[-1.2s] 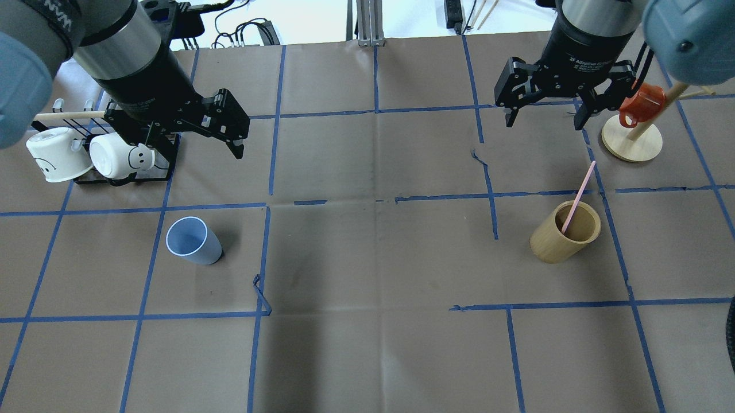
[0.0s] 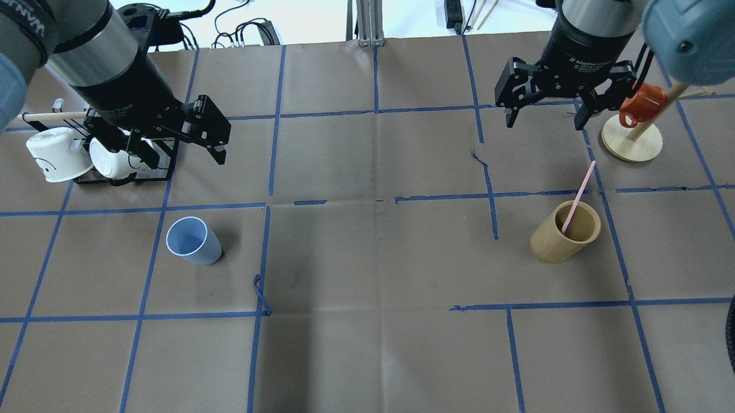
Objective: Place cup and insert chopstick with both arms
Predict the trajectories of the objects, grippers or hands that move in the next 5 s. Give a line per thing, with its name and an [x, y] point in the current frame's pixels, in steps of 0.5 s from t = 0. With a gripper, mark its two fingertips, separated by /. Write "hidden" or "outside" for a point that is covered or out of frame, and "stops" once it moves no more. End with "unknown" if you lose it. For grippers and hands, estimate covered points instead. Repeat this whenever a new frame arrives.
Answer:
light blue cup: [194, 241] [194, 241] [194, 241] [194, 241] [196, 240] [215, 229] [275, 195] [341, 176] [361, 185] [366, 188] [369, 188]
pink chopstick: [574, 206] [574, 206] [574, 206] [574, 206] [574, 206] [576, 207] [587, 198] [610, 164] [617, 155] [599, 158] [565, 158]
robot's left gripper: [159, 163]/[221, 159] [145, 180]/[202, 175] [163, 209]/[212, 208] [183, 224]/[226, 224] [202, 230]/[221, 230] [218, 220]/[220, 220] [290, 179]/[292, 178] [354, 158]/[356, 157] [373, 170]/[376, 169] [378, 176]/[384, 174] [359, 166]/[394, 158]
robot's right gripper: [512, 122]/[574, 125] [535, 125]/[597, 128] [577, 128]/[636, 128] [573, 159]/[626, 160] [567, 172]/[618, 173] [582, 176]/[597, 177] [597, 162]/[601, 162] [629, 104]/[633, 104] [635, 93]/[640, 92] [630, 99]/[635, 99] [594, 103]/[598, 103]

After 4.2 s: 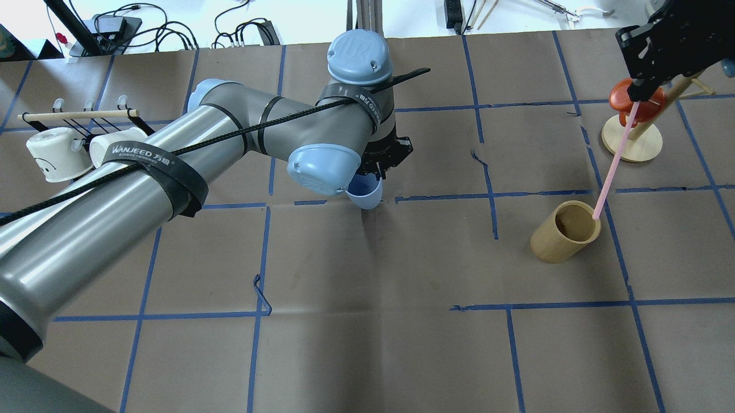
pink chopstick: [617, 158] [583, 158] [550, 158] [516, 158] [465, 152] [413, 146] [377, 144] [377, 152] [379, 159] stops
robot's left gripper: [376, 173]/[379, 172] [373, 176]/[389, 172] [339, 152]/[383, 143] [261, 135]/[314, 129] [178, 143]/[237, 140] [164, 147]/[224, 145] [166, 148]/[225, 146] [165, 140]/[225, 135] [168, 132]/[228, 129] [171, 140]/[230, 137] [166, 153]/[227, 149]
robot's right gripper: [633, 97]/[638, 97] [622, 101]/[626, 101] [572, 105]/[576, 105] [530, 103]/[534, 103] [457, 85]/[461, 85] [379, 83]/[383, 84] [379, 97]/[383, 98] [380, 106]/[383, 106] [380, 121]/[384, 122] [377, 103]/[401, 107] [420, 78]/[475, 81]

